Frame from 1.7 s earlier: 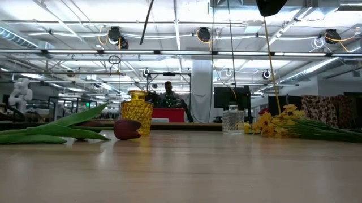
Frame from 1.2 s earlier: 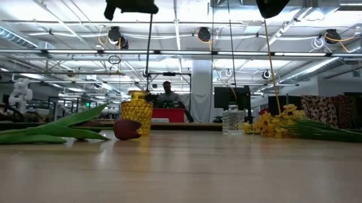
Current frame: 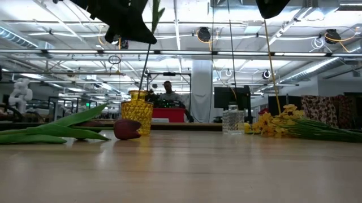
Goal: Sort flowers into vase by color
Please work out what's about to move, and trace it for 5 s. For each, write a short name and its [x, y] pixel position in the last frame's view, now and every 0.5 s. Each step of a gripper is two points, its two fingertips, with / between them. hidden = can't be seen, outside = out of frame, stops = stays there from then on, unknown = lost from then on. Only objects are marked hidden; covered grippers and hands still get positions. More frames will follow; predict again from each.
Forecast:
red tulip with green leaves: [151, 37] [154, 43] [157, 50] [160, 55] stops
robot's left gripper: [155, 41]/[155, 41] [157, 50]/[157, 50] [154, 56]/[157, 55] [151, 62]/[156, 59] [134, 65]/[139, 59] [72, 66]/[70, 52] [2, 129]/[1, 121] outside/[0, 118] [0, 140]/[5, 136] [13, 135]/[14, 134] [11, 147]/[14, 146]

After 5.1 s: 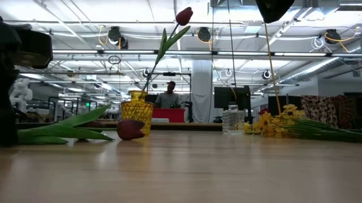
red tulip with green leaves: [65, 129] [56, 81] [48, 34] [42, 5] [123, 1] [127, 4] [139, 14] [153, 28] [157, 32] [159, 32] hidden
robot's left gripper: [12, 148]/[14, 147] [26, 133]/[27, 133] [99, 7]/[99, 7] outside outside outside outside outside outside outside outside
robot's right gripper: outside outside outside outside outside outside [129, 4]/[129, 4] [140, 21]/[140, 21] [143, 26]/[143, 26] [144, 30]/[144, 31] [142, 2]/[149, 31]

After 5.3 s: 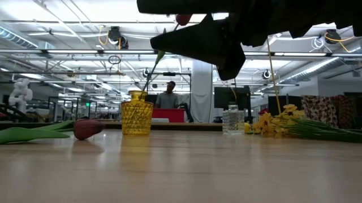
red tulip with green leaves: hidden [147, 14] [136, 12] [129, 23] [127, 30] [124, 39] [122, 46] [124, 55] stops
robot's left gripper: outside outside outside [126, 7]/[126, 6] [127, 24]/[127, 24] [126, 38]/[126, 38] [124, 46]/[124, 45] [126, 59]/[127, 58] [129, 67]/[130, 66] [126, 69]/[132, 63] [118, 71]/[122, 62]
robot's right gripper: [142, 8]/[152, 42] [144, 17]/[154, 49] stops

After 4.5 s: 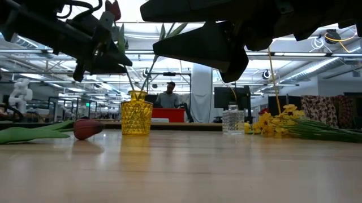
red tulip with green leaves: [40, 133] [40, 133] [40, 133] [40, 133] [40, 133] [40, 133] [40, 133] [43, 132] [55, 116] [79, 47] [74, 28]
robot's left gripper: [126, 69]/[132, 63] [118, 71]/[122, 62] [80, 84]/[77, 72] [30, 82]/[18, 70] outside outside outside outside outside [78, 42]/[78, 41] outside

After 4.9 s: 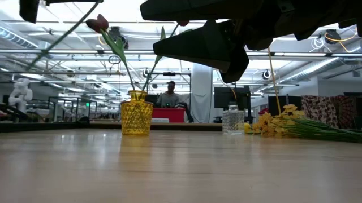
red tulip with green leaves: [74, 28] hidden hidden hidden hidden [136, 12] [148, 21] [149, 21] [146, 18] [136, 19] [143, 26]
robot's left gripper: outside outside outside outside outside outside outside outside outside outside [145, 6]/[145, 6]
robot's right gripper: [145, 15]/[155, 48] outside/[148, 26] outside outside outside outside [141, 8]/[141, 8] [141, 8]/[141, 8] [143, 10]/[146, 20] [155, 45]/[167, 59] [158, 46]/[169, 61]

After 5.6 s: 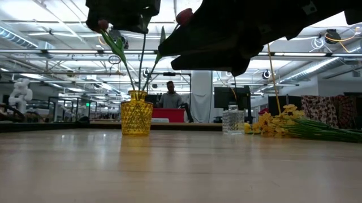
red tulip with green leaves: [159, 55] [159, 55] [158, 54] [158, 54] [158, 61] [157, 65] [156, 66] stops
red tulip with green leaves: [119, 56] [119, 56] [121, 56] [131, 58] [132, 56] [130, 56] [125, 56] [120, 55] stops
red tulip with green leaves: [145, 33] [147, 41] [148, 50] [152, 54] [158, 53] stops
robot's left gripper: [145, 30]/[146, 30] [147, 41]/[147, 41] [148, 47]/[149, 46] [152, 53]/[153, 53] [152, 55]/[156, 53] [141, 52]/[149, 49] [135, 46]/[142, 41] [112, 41]/[116, 33] [94, 35]/[97, 25] [107, 54]/[110, 45] [110, 50]/[114, 38]
robot's right gripper: [162, 52]/[172, 65] [162, 52]/[172, 65] [162, 52]/[172, 65] [161, 51]/[172, 65] [163, 52]/[173, 65] [165, 54]/[175, 67] [166, 56]/[176, 69] [180, 47]/[186, 64] [238, 41]/[237, 52] [301, 88]/[305, 87] [322, 108]/[330, 102]

